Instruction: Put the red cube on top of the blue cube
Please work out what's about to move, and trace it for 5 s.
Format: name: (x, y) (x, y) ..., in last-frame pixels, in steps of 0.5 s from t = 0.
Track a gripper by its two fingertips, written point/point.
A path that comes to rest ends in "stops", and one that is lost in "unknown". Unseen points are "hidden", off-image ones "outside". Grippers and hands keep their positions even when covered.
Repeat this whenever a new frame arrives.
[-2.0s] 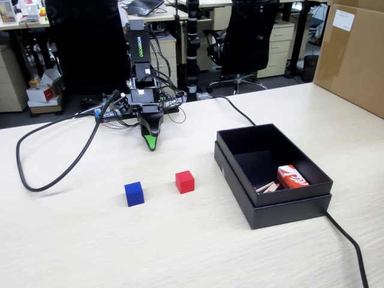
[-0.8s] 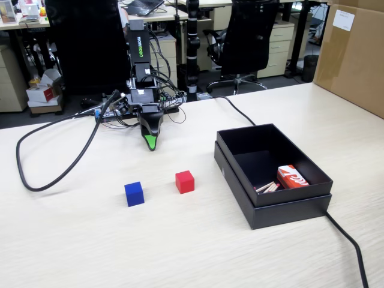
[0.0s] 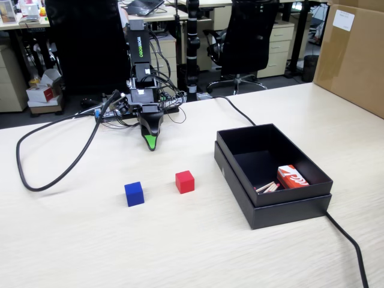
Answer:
red cube: (185, 182) (185, 182) (185, 182) (185, 182) (185, 182) (185, 182) (185, 182) (185, 182) (184, 181) (167, 168) (146, 151)
black gripper with green pad: (152, 150)/(155, 136) (152, 150)/(155, 136) (152, 150)/(155, 136) (153, 150)/(156, 136) (158, 142)/(163, 133) (170, 132)/(178, 126) (183, 151)/(192, 150) (185, 177)/(193, 183) (183, 179)/(188, 187) (167, 167)/(168, 176) (146, 152)/(145, 161)

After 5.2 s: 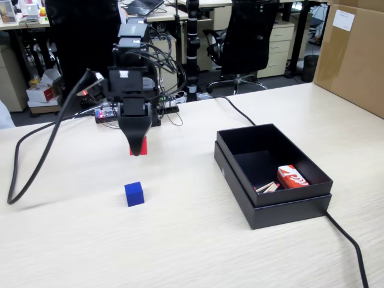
red cube: (138, 145) (129, 159) (132, 173) (132, 175) (132, 177) (132, 180) stops
black gripper with green pad: (138, 146)/(136, 155) (130, 160)/(127, 170) (132, 174)/(130, 184) (133, 176)/(131, 186) (133, 177)/(131, 188) (133, 179)/(131, 189) (133, 179)/(131, 189) (138, 163)/(137, 162) (156, 144)/(156, 137) (159, 144)/(160, 133) (158, 149)/(160, 135)

